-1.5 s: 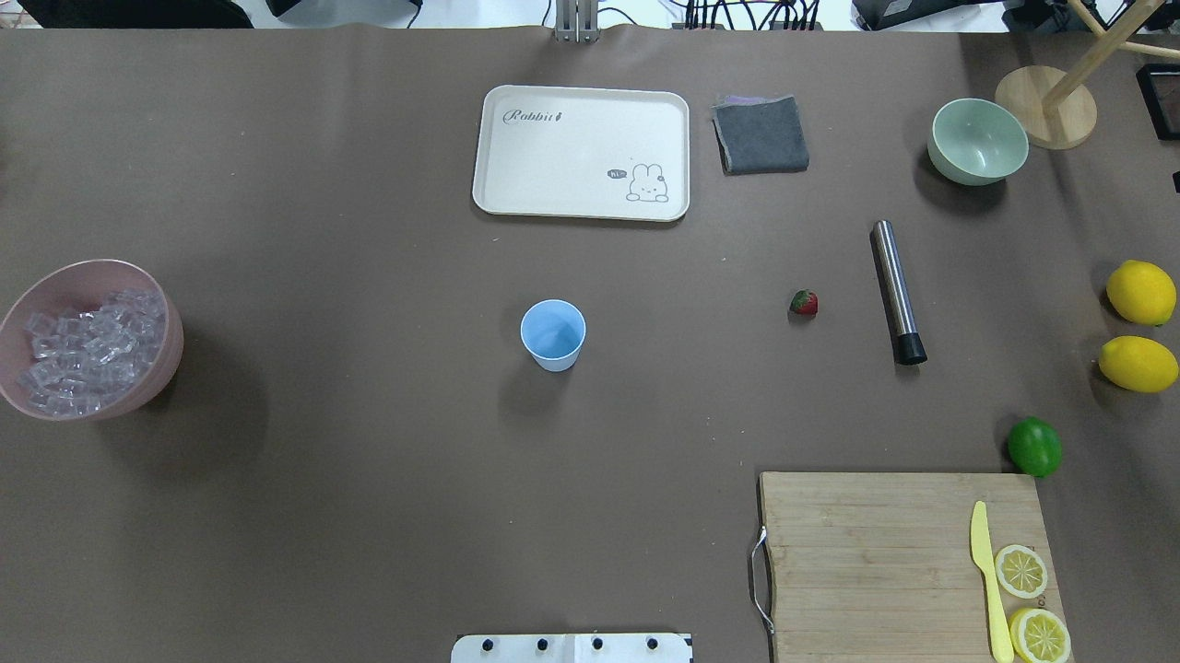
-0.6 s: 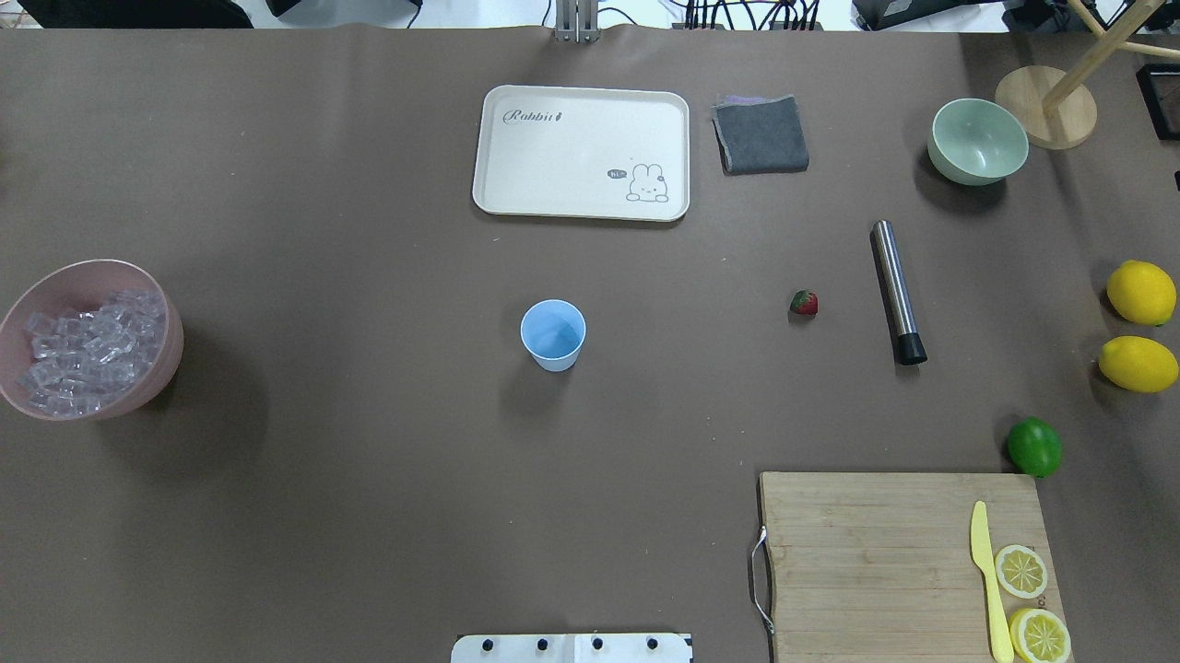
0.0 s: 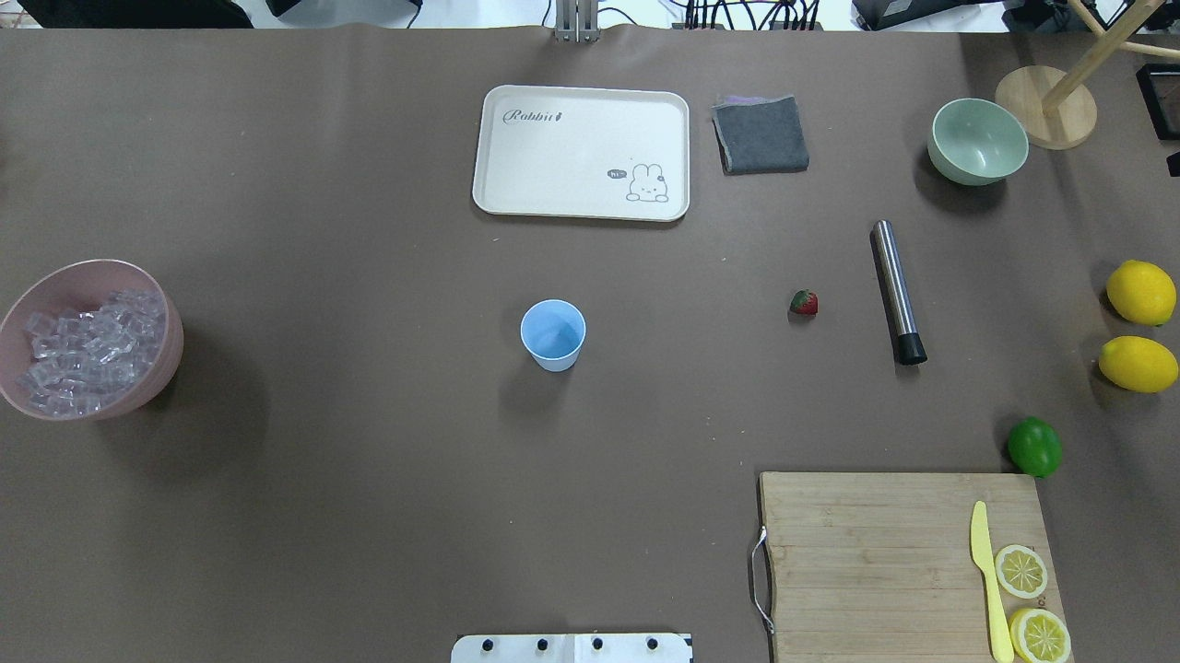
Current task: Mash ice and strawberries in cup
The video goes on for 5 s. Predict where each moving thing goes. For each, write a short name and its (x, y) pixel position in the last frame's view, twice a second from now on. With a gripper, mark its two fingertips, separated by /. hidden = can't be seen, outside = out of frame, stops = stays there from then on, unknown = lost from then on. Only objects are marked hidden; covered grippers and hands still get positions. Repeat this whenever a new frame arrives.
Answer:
robot's left gripper: outside outside outside outside outside outside/(36, 211) (46, 260)/(91, 294) (74, 297)/(113, 335) (91, 308)/(129, 348) (98, 316)/(128, 350) (95, 317)/(122, 347)

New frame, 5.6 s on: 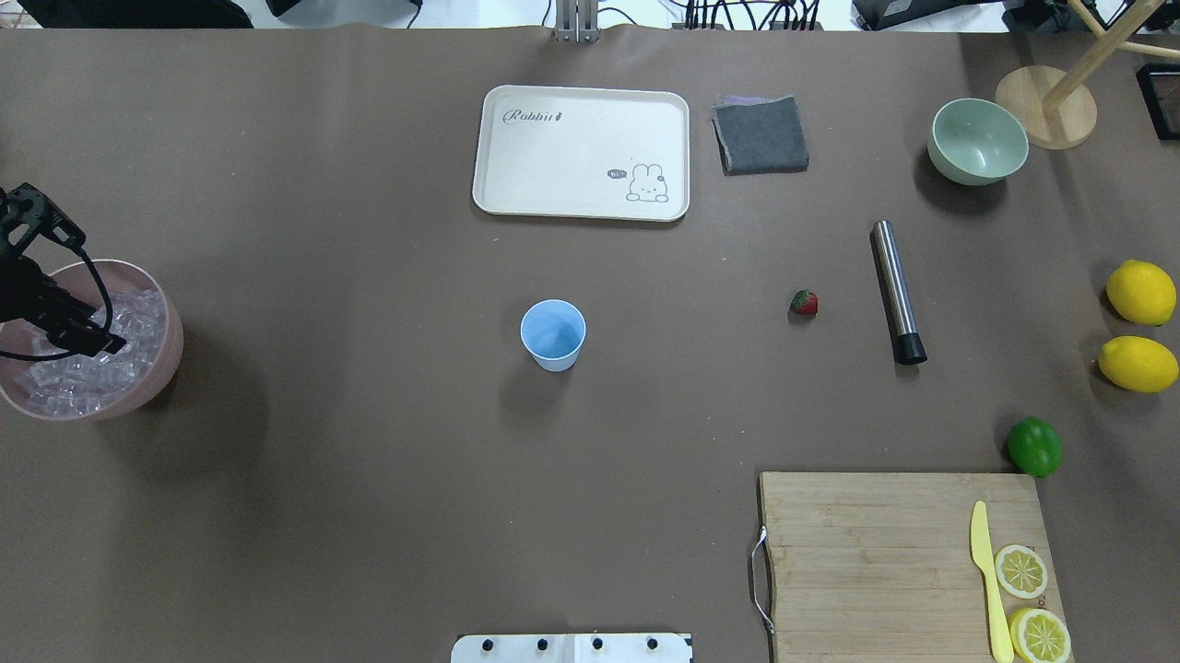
clear ice cube: (120, 343) (120, 343) (122, 343) (124, 341) (118, 321) (125, 280) (198, 232) (271, 185) (399, 196) (517, 275) (552, 315)
robot's left gripper: (94, 316)/(121, 346) (93, 316)/(121, 347) (100, 323)/(126, 353) (114, 336)/(126, 350) (112, 323)/(121, 333) (96, 272)/(105, 281) (148, 187)/(158, 195) (260, 155)/(272, 160) (394, 195)/(408, 199) (507, 277)/(521, 282) (547, 316)/(560, 321)
robot's right gripper: outside outside outside outside outside (1173, 173)/outside (1155, 183)/outside (1139, 189)/outside stops

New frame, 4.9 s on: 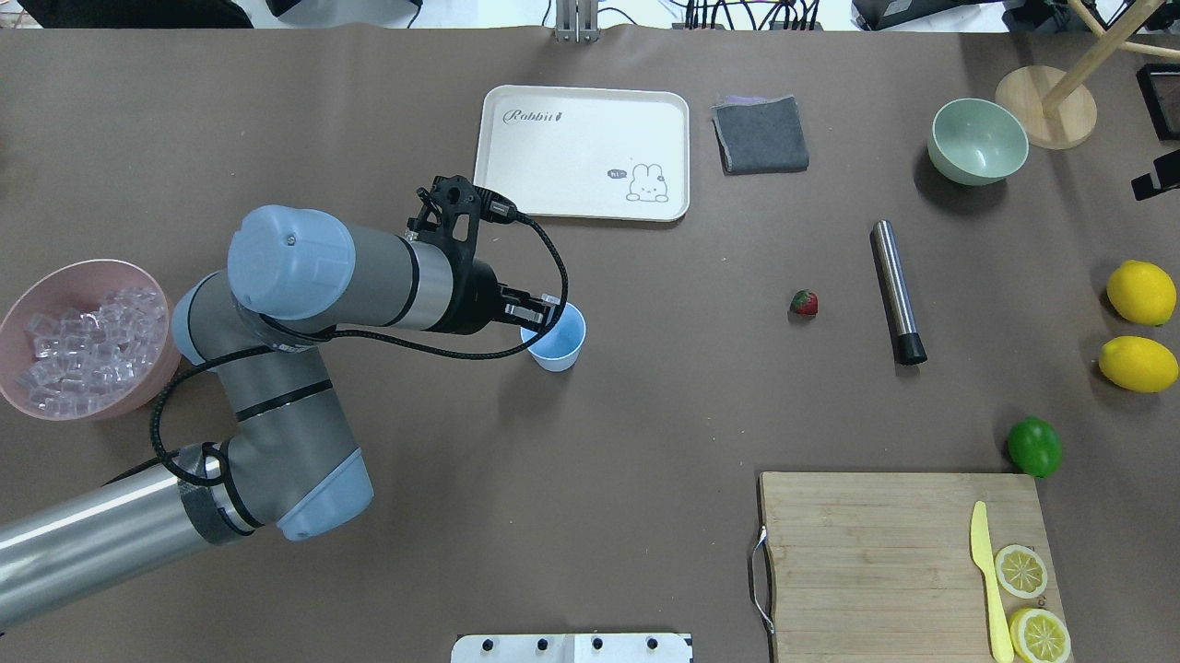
clear ice cube: (551, 309) (553, 331) (555, 341) stops
robot's left gripper: (544, 309)/(558, 315) (547, 324)/(562, 331) (518, 298)/(571, 322) (431, 220)/(482, 245) (290, 152)/(335, 185) (177, 172)/(215, 211) (91, 235)/(118, 284) (40, 287)/(63, 340) (73, 319)/(92, 368) (111, 323)/(127, 367) (121, 318)/(136, 361)
robot's right gripper: (1137, 192)/outside (1143, 198)/outside (1154, 199)/outside (1155, 206)/outside (1144, 217)/outside (1130, 225)/outside (1138, 238)/outside (1136, 238)/outside (1136, 236)/outside (1148, 247)/outside (1160, 250)/outside

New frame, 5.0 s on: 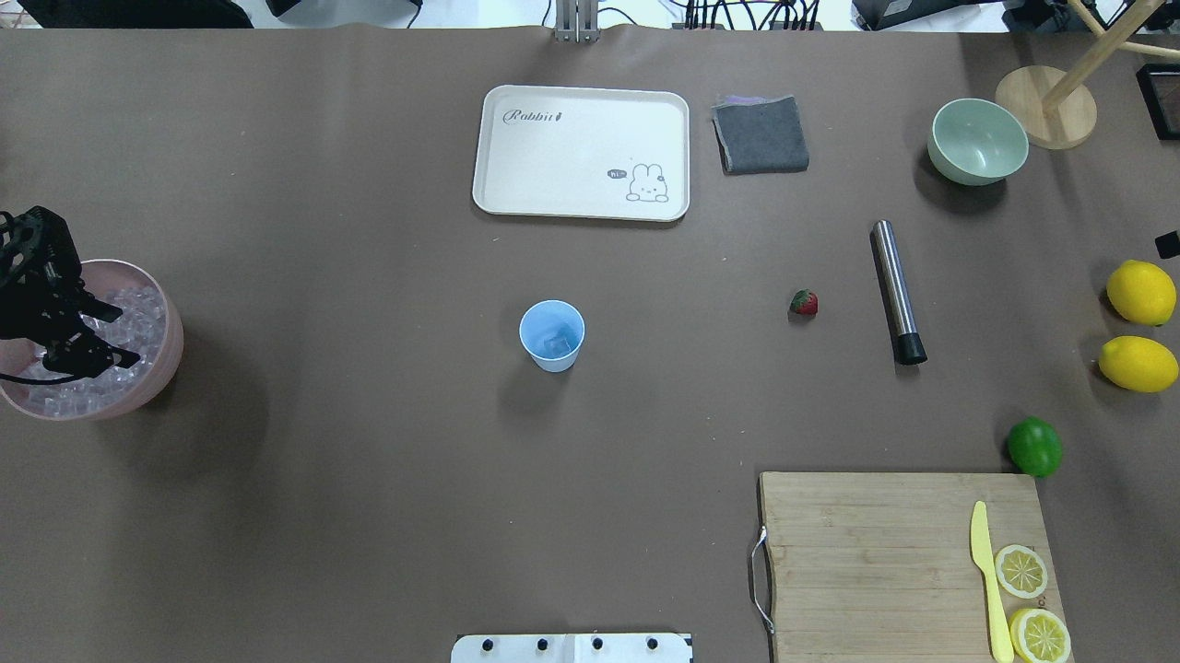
clear ice cube: (103, 354) (103, 354) (103, 354) (103, 354) (103, 354) (103, 354) (106, 354) (111, 349) (111, 335) (116, 299) (193, 235)
robot's left gripper: (121, 318)/(136, 361) (114, 325)/(128, 368) (108, 324)/(122, 370) (98, 321)/(115, 375) (99, 328)/(115, 379) (101, 333)/(115, 380) (102, 336)/(116, 381) (114, 351)/(120, 370) (110, 335)/(114, 352) (113, 290)/(118, 306) (188, 222)/(194, 235)
robot's right gripper: (1160, 250)/outside (1164, 250)/outside (1165, 249)/outside (1167, 248)/outside (1173, 246)/outside (1177, 252)/outside outside outside outside stops

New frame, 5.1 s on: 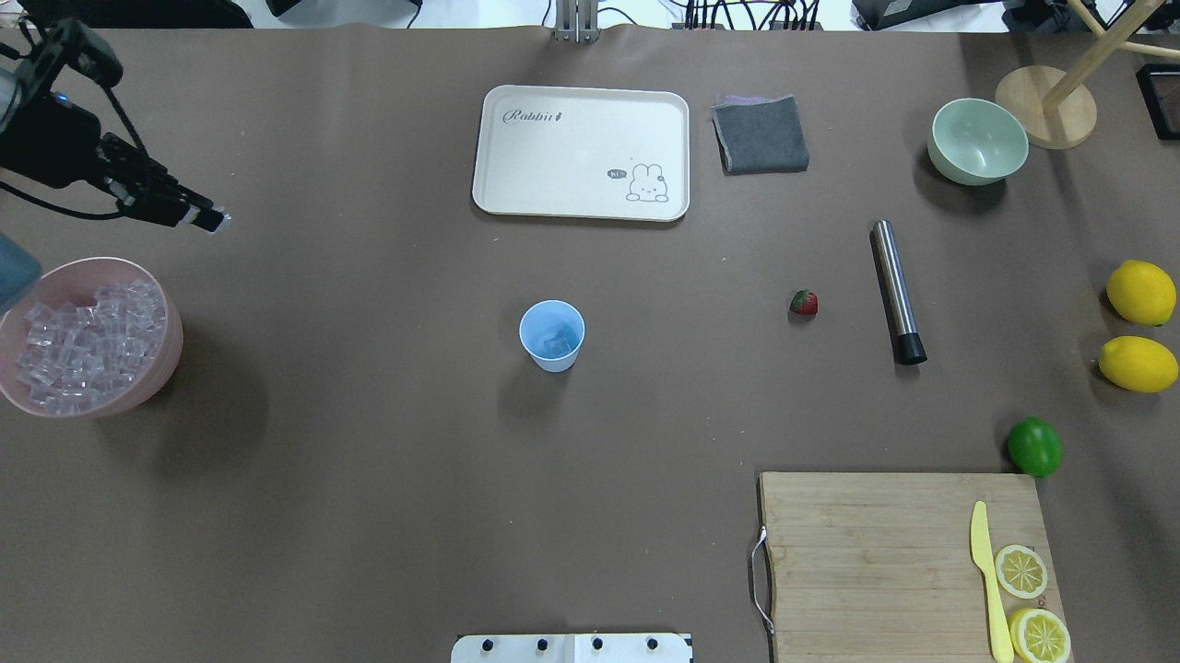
clear ice cube: (219, 215) (352, 231) (465, 254) (514, 286) (531, 308) (542, 318) (552, 328) (547, 338) stops
robot's left gripper: (222, 212)/(230, 225) (342, 211)/(353, 221) (458, 245)/(473, 255) (500, 275)/(516, 285) (535, 314)/(552, 325) (549, 318)/(566, 329) (548, 315)/(565, 326) (509, 266)/(557, 296) (394, 210)/(434, 245) (249, 202)/(276, 246) (137, 217)/(154, 269)

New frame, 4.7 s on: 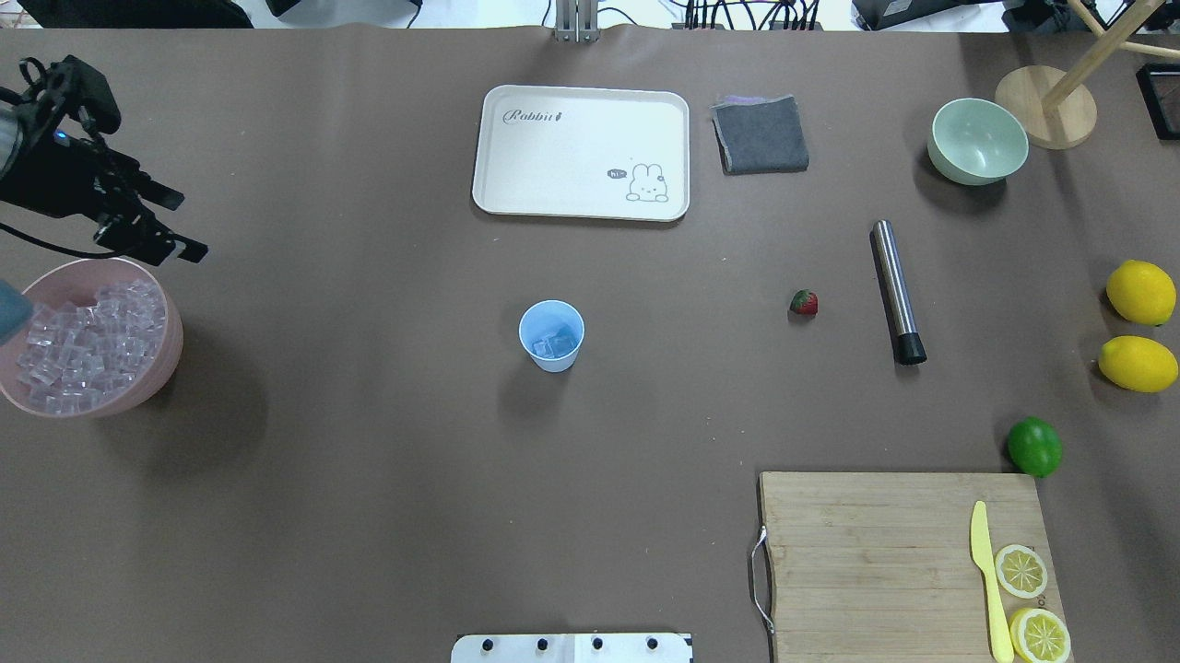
clear ice cube: (127, 344) (127, 344) (127, 344) (127, 344) (127, 344) (127, 344) (127, 346) (123, 343) (118, 302) (171, 226) (309, 177)
robot's left gripper: (187, 206)/(208, 255) (113, 225)/(128, 277) (92, 252)/(106, 297) (89, 283)/(100, 326) (113, 308)/(120, 352) (127, 325)/(134, 365) (132, 338)/(137, 369) (128, 345)/(130, 363) (118, 309)/(120, 326) (173, 229)/(177, 245) (313, 186)/(322, 199)

